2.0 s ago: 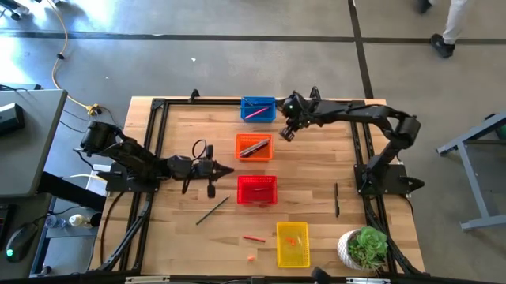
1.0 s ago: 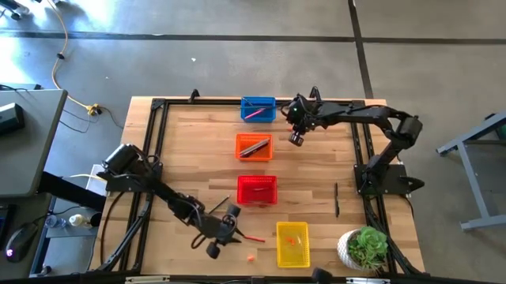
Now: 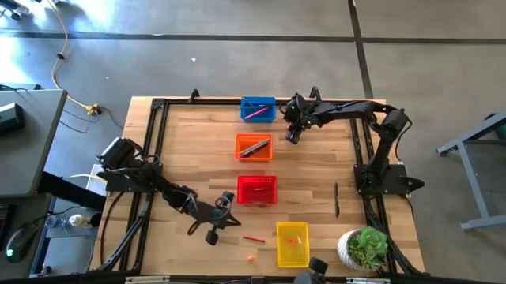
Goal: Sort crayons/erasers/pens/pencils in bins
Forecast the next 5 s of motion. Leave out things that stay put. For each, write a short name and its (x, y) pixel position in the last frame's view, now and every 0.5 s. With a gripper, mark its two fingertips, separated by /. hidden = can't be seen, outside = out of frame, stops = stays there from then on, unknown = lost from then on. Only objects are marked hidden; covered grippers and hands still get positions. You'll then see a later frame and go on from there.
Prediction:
robot's left gripper: (241, 225)/(241, 225) (237, 207)/(237, 207) (237, 207)/(237, 207) (237, 207)/(237, 207) (237, 209)/(237, 209) (235, 219)/(235, 220) (244, 237)/(243, 240) (246, 235)/(244, 242) (249, 236)/(247, 241) (247, 237)/(247, 238) (245, 234)/(245, 234)
robot's right gripper: (290, 130)/(292, 126) (292, 131)/(292, 130) (291, 162)/(291, 162) (289, 210)/(289, 209) (291, 233)/(291, 233) (292, 236)/(292, 232) (290, 242)/(289, 231) (290, 242)/(289, 231) (290, 243)/(289, 232) (292, 240)/(291, 230) (293, 229)/(293, 227)

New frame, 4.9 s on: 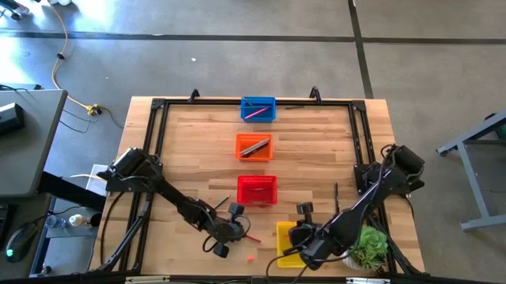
red crayon: (251, 237) (247, 239) (247, 236) (247, 226) (253, 203) (259, 188) stops
robot's left gripper: (245, 234)/(245, 235) (242, 236)/(242, 236) (241, 234)/(241, 234) (238, 226)/(238, 226) (242, 203)/(242, 203) (255, 188)/(255, 188) (256, 187)/(256, 187) (255, 186)/(255, 190) (251, 178)/(252, 180) (238, 184)/(238, 184) (233, 193)/(233, 193)
robot's right gripper: (293, 229)/(293, 228) (289, 226)/(289, 225) (288, 222)/(288, 222) (278, 219)/(278, 219) (280, 200)/(280, 200) (280, 185)/(280, 185) (281, 185)/(281, 185) (281, 186)/(281, 186) (284, 183)/(284, 183) (287, 177)/(287, 177) (303, 174)/(303, 174)

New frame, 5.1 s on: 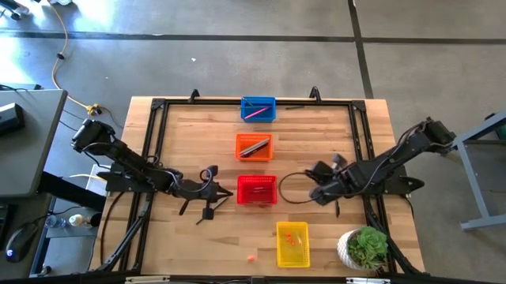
black pen: (337, 200) hidden hidden hidden hidden (321, 196) (301, 182) (284, 168) (262, 154) (252, 148) hidden
robot's left gripper: (233, 194)/(233, 194) (233, 194)/(233, 194) (233, 194)/(233, 194) (233, 194)/(233, 194) (233, 192)/(233, 192) (229, 182)/(229, 182) (227, 172)/(227, 172) stops
robot's right gripper: (313, 175)/(313, 175) (332, 185)/(334, 184) (333, 190)/(338, 188) (333, 191)/(337, 189) (330, 190)/(330, 190) (318, 191)/(318, 190) (296, 180)/(296, 179) (282, 159)/(283, 158) (257, 150)/(257, 149) (248, 141)/(248, 140) (246, 142)/(246, 141)

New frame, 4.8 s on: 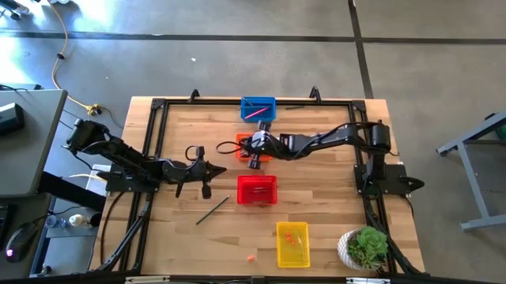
robot's left gripper: (227, 170)/(227, 170) (227, 170)/(227, 170) (227, 172)/(227, 172) (227, 178)/(227, 178) (229, 187)/(229, 187) (221, 198)/(221, 200) (215, 209)/(214, 217) (216, 213)/(215, 223) (214, 207)/(216, 216) (213, 208)/(214, 212) (211, 209)/(211, 209)
robot's right gripper: (246, 142)/(246, 141) (247, 139)/(248, 138) (248, 140)/(249, 137) (252, 161)/(252, 160) (277, 166)/(277, 166) (281, 167)/(281, 167) stops

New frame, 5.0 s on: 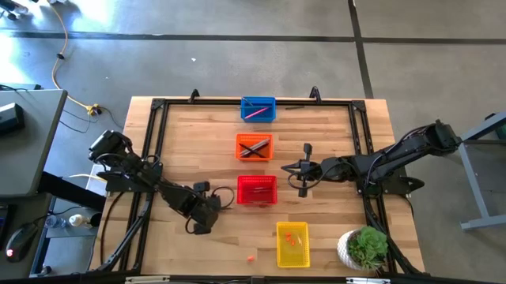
long dark pencil: (212, 208) (207, 206) (207, 192) (207, 178) (207, 172) (207, 172) (204, 182) (200, 193) (198, 201) hidden hidden
robot's left gripper: (211, 209)/(211, 209) (207, 206)/(207, 206) (208, 203)/(208, 203) (202, 201)/(202, 201) (213, 184)/(213, 188) (218, 164)/(217, 171) (210, 167)/(209, 172) (202, 181)/(202, 182) (198, 203)/(197, 207) (201, 203)/(199, 208) (201, 205)/(201, 205)

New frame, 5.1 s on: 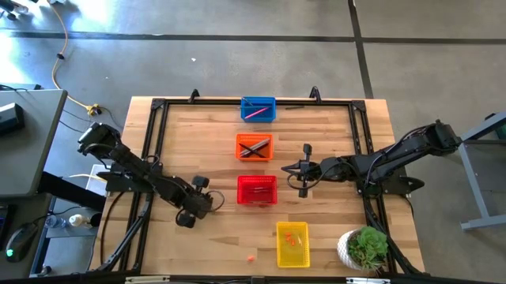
long dark pencil: hidden (201, 197) (206, 185) (207, 179) (208, 179) (208, 179) (206, 185) (206, 183) (208, 172) (209, 168) (209, 168)
robot's left gripper: (203, 204)/(203, 204) (209, 200)/(209, 200) (213, 199)/(213, 199) (207, 176)/(208, 181) (204, 178)/(204, 181) (204, 182)/(204, 182) (204, 186)/(204, 186) (206, 193)/(206, 193) (207, 189)/(207, 189) (214, 175)/(214, 175) (203, 162)/(204, 167)
robot's right gripper: (281, 169)/(281, 169) (281, 169)/(281, 169) (281, 170)/(281, 170) (281, 170)/(281, 170) (281, 170)/(281, 170) (281, 170)/(281, 170) (272, 174)/(272, 174) (265, 180)/(265, 176) (249, 193)/(250, 182) (255, 194)/(255, 192) (258, 200)/(258, 199)

